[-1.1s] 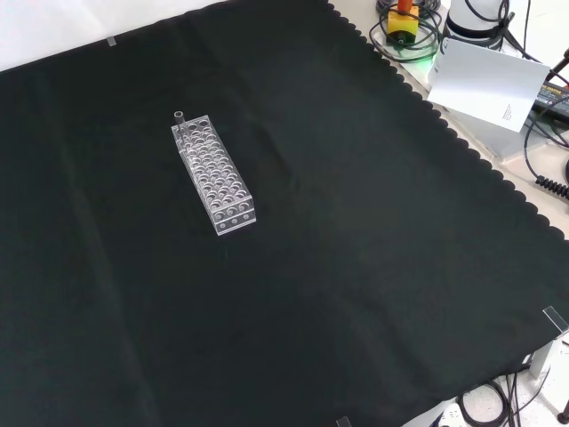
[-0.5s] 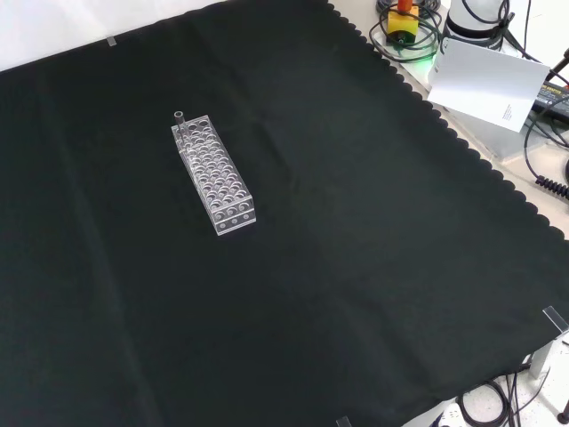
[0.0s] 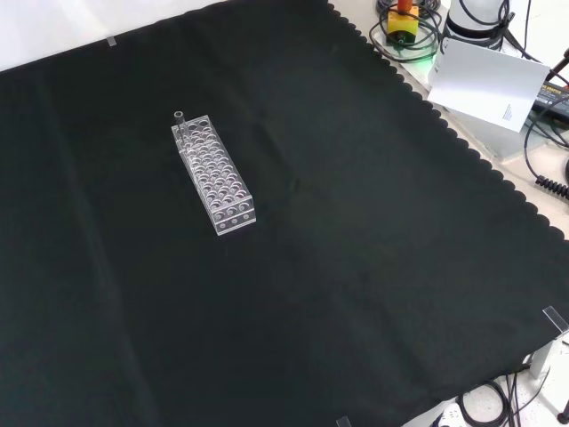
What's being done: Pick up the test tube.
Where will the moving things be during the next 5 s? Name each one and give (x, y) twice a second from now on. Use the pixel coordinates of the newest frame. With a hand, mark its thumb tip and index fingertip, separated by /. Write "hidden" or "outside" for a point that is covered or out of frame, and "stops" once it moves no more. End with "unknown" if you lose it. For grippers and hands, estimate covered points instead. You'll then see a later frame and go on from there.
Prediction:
white five-fingered robot hand: outside outside (251, 31)/(177, 15) (244, 58)/(172, 52) (236, 79)/(169, 78) (226, 95)/(162, 97) (212, 103)/(150, 103) (204, 109)/(145, 109) (207, 115)/(150, 118) (211, 122)/(157, 126) (214, 124)/(166, 129)

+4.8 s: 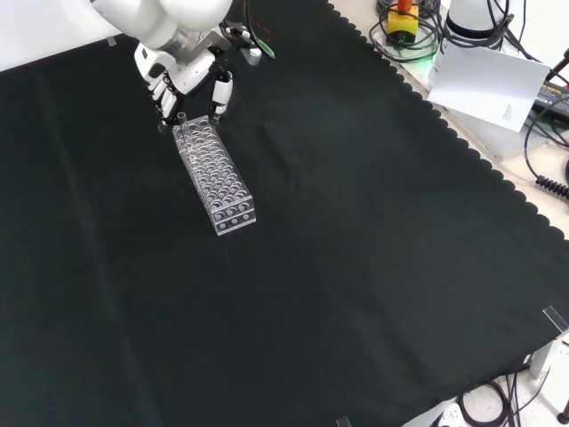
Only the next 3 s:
clear test tube: (186, 137) (190, 137) (194, 136) (197, 136) (188, 126) (180, 117) (171, 107)
white five-fingered robot hand: (214, 124)/(163, 129) (213, 125)/(172, 130) (211, 125)/(180, 130) (209, 126)/(189, 131) (200, 116)/(181, 116) (192, 105)/(172, 101) (183, 94)/(164, 85)

